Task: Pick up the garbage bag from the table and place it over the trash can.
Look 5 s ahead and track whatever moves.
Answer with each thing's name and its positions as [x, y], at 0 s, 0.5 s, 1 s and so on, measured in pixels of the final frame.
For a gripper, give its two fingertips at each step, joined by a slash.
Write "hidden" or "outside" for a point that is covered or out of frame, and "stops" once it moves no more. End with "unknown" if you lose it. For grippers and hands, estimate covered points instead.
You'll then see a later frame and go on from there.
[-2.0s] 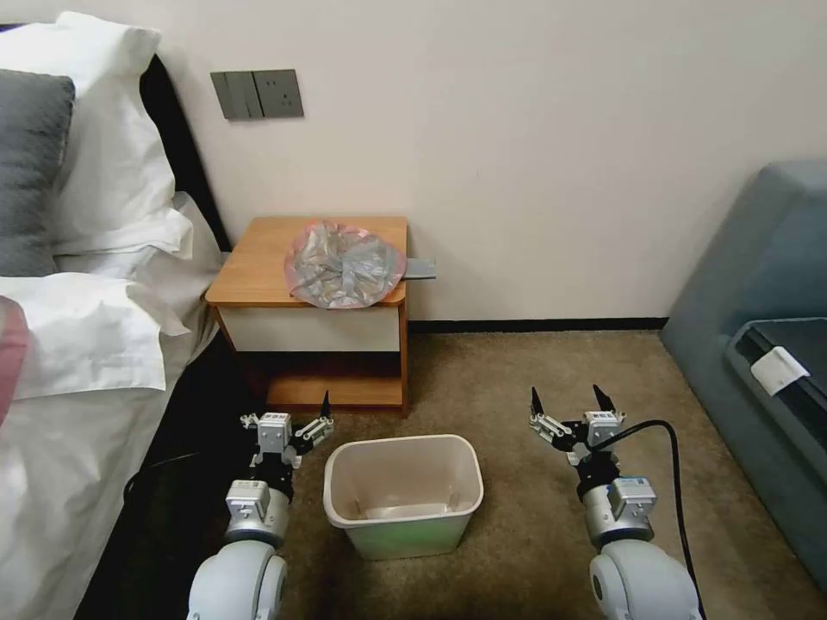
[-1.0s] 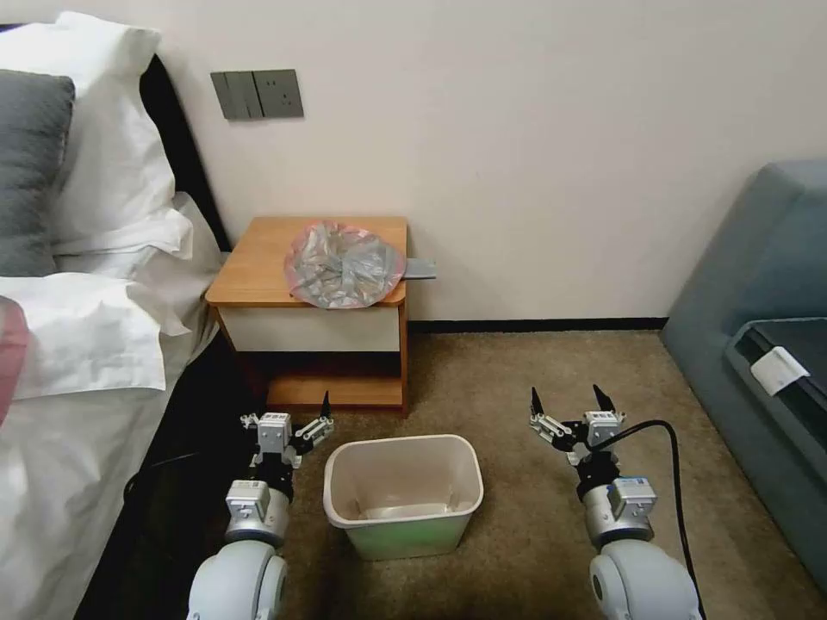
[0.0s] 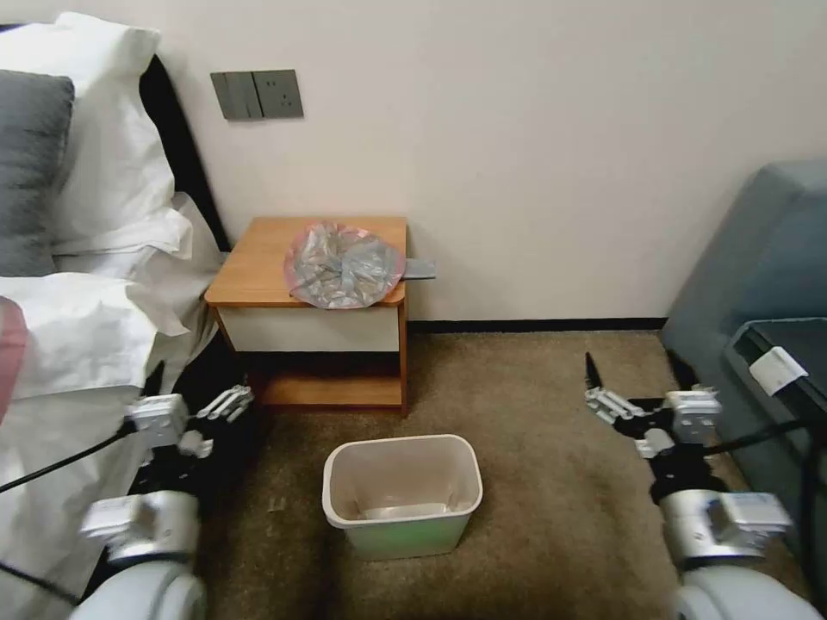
robot's left gripper: [163, 361]/[240, 352] [180, 396]/[257, 394] [167, 388]/[249, 385] [152, 391]/[237, 385] [148, 389]/[234, 383] [138, 390]/[227, 384] [131, 393]/[222, 387] [127, 394]/[219, 387] [126, 394]/[218, 387] [126, 393]/[218, 387] [119, 387]/[212, 378]
robot's right gripper: [664, 357]/[586, 359] [678, 349]/[595, 350] [623, 378]/[558, 368] [580, 354]/[530, 339] [539, 325]/[503, 303] [505, 313]/[475, 287] [476, 303]/[448, 275] [447, 287]/[428, 254] [433, 291]/[418, 256] [426, 279]/[418, 258] [417, 271]/[416, 268]

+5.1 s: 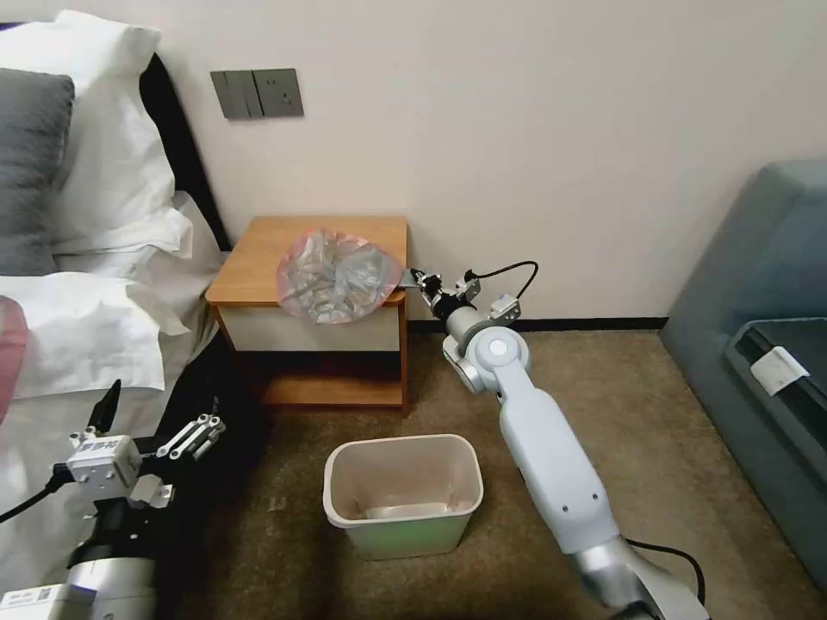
gray garbage bag with pink rim: [341, 276] [326, 371] [346, 466] [341, 486] [352, 481] [353, 479] [357, 478] [362, 476] [368, 475] [367, 467] [356, 449]
pale green trash can: [403, 496] [403, 496] [403, 496] [403, 496] [403, 496] [403, 496] [403, 496] [404, 495] [404, 494] [402, 484] [397, 459]
robot's left gripper: [119, 384]/[211, 375] [133, 364]/[222, 358] [154, 369]/[236, 361] [159, 367]/[237, 360] [200, 383]/[274, 379] [311, 447]/[348, 447] [300, 467]/[333, 463] [321, 469]/[349, 466] [328, 473]/[342, 470] [324, 455]/[329, 454] [302, 417]/[307, 416]
robot's right gripper: [414, 273]/[414, 272] [408, 329]/[408, 328] [423, 422]/[423, 421] [449, 458]/[425, 443] [496, 459]/[451, 425] [539, 433]/[492, 397] [538, 440]/[491, 404] [545, 447]/[497, 411] [550, 451]/[501, 414] [505, 423]/[454, 402] [416, 434]/[363, 434]

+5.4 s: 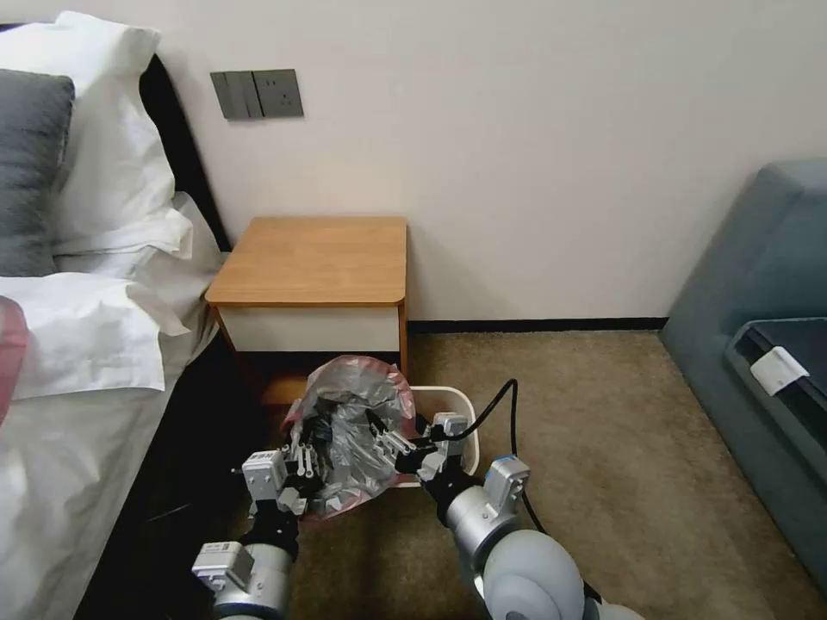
gray garbage bag with pink rim: [348, 435] [345, 440] [345, 440] [356, 426] [367, 412] [362, 414] [356, 411] [349, 400] [342, 390] [342, 384] [347, 379]
pale green trash can: [393, 439] [390, 440] [387, 440] [381, 438] [376, 435] [366, 432] [358, 427] [351, 418] [345, 410] [346, 405] [353, 402]
robot's left gripper: [305, 414]/[310, 414] [304, 418]/[309, 417] [304, 432]/[309, 431] [309, 434]/[314, 433] [290, 417]/[295, 416] [285, 410]/[290, 409] [276, 406]/[281, 405] [274, 399]/[278, 398] [258, 402]/[262, 400] [258, 398]/[262, 395] [265, 396]/[268, 394]
robot's right gripper: [407, 414]/[368, 416] [383, 405]/[373, 406] [368, 375]/[367, 375] [410, 348]/[410, 348] [449, 342]/[449, 342] [476, 367]/[472, 366] [490, 391]/[464, 387] [513, 429]/[462, 423] [508, 408]/[464, 377] [461, 380]/[438, 336] [449, 364]/[437, 342]

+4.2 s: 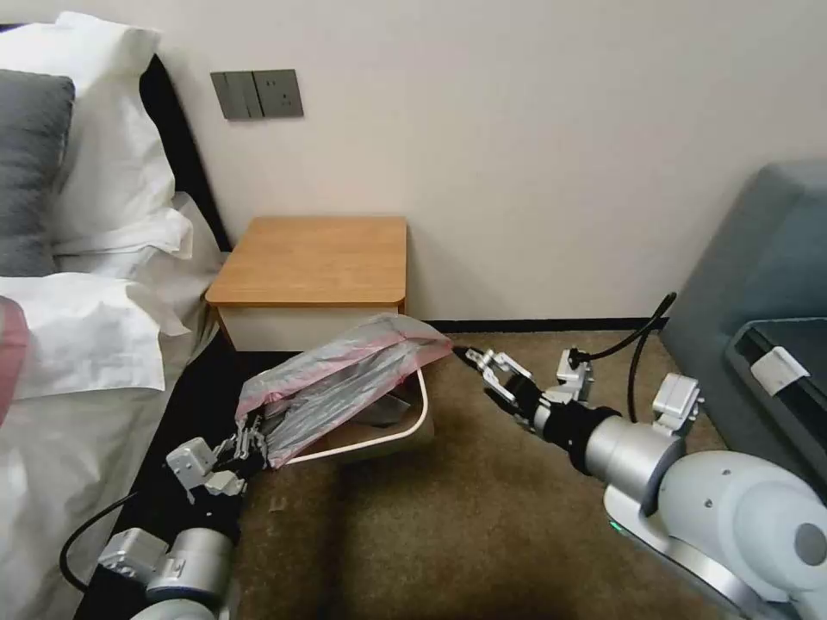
gray garbage bag with pink rim: [339, 386] [344, 382] [349, 378] [352, 377] [350, 375] [351, 378] [355, 391] [355, 397] [355, 401] [348, 402] [330, 398]
robot's left gripper: [255, 402]/[259, 400] [260, 397]/[264, 395] [267, 398]/[271, 396] [270, 399]/[274, 397] [270, 396]/[274, 394] [269, 397]/[273, 396] [266, 397]/[271, 396] [262, 391]/[266, 390] [266, 392]/[270, 391] [265, 395]/[269, 393] [240, 392]/[244, 390]
robot's right gripper: [484, 391]/[454, 349] [455, 376]/[436, 339] [443, 357]/[434, 337] [440, 350]/[430, 330] [438, 349]/[428, 329] [434, 337]/[434, 336] [446, 364]/[446, 364] [466, 422]/[465, 422] [450, 425]/[450, 425] [455, 402]/[455, 402] [469, 422]/[451, 414]

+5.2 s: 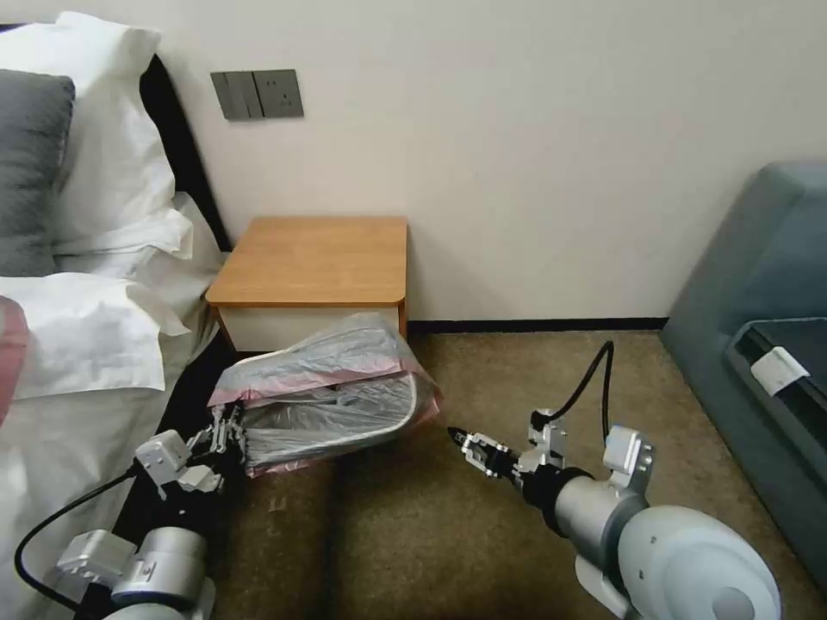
gray garbage bag with pink rim: [323, 397] [331, 407] [340, 417] [347, 421] [348, 419] [348, 417] [353, 420] [360, 421] [369, 421] stops
pale green trash can: [322, 406] [332, 414] [343, 421] [351, 425] [351, 423] [353, 421] [356, 425] [361, 429] stops
robot's left gripper: [234, 391]/[238, 389] [243, 396]/[248, 395] [269, 404]/[274, 403] [270, 403]/[275, 402] [270, 401]/[275, 400] [270, 400]/[275, 399] [274, 402]/[279, 401] [284, 400]/[290, 400] [291, 394]/[296, 394] [289, 394]/[294, 395] [281, 394]/[287, 395]
robot's right gripper: [478, 443]/[451, 431] [485, 310]/[429, 327] [357, 333]/[314, 397] [337, 357]/[298, 421] [339, 347]/[300, 407] [341, 346]/[303, 405] [332, 316]/[290, 375] [335, 292]/[295, 348] [366, 309]/[324, 353] [385, 321]/[341, 351] [376, 308]/[325, 334]

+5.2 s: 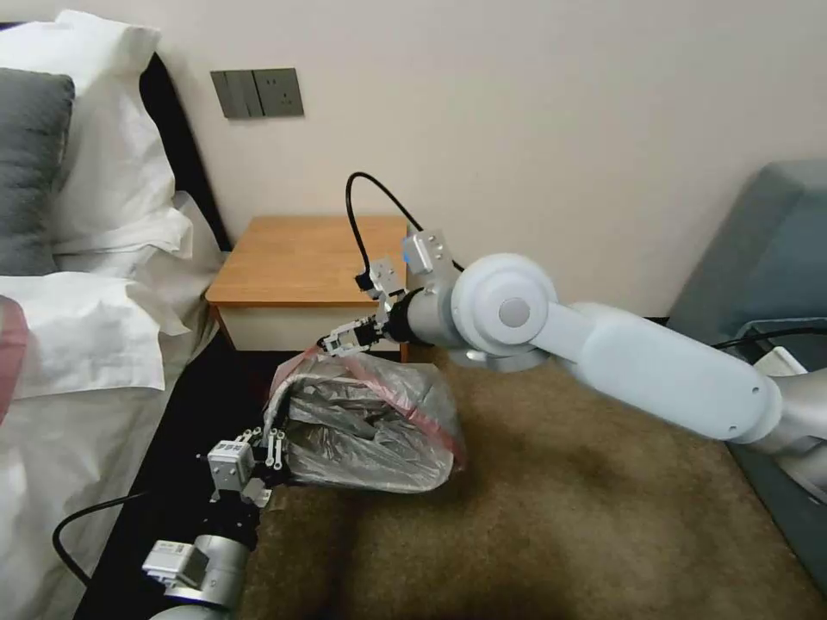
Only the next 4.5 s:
gray garbage bag with pink rim: [366, 421] [367, 422] [365, 423] [358, 422] [347, 414] [337, 406] [339, 404] [340, 402] [343, 398] [347, 398]
pale green trash can: [360, 431] [362, 431] [360, 429] [353, 425] [343, 419] [333, 412] [340, 411] [346, 409] [352, 405] [354, 404]
robot's left gripper: [282, 395]/[287, 395] [283, 393]/[289, 394] [283, 390]/[288, 391] [267, 388]/[272, 389] [249, 384]/[255, 384] [243, 390]/[247, 389] [243, 404]/[246, 402] [255, 407]/[258, 405] [260, 406]/[262, 403] [262, 405]/[265, 402]
robot's right gripper: [374, 320]/[320, 344] [397, 334]/[344, 359] [419, 347]/[366, 370] [436, 349]/[384, 371] [463, 349]/[411, 368] [478, 354]/[426, 366] [492, 356]/[446, 359] [452, 367]/[416, 360] [446, 363]/[424, 357] [437, 354]/[434, 353]

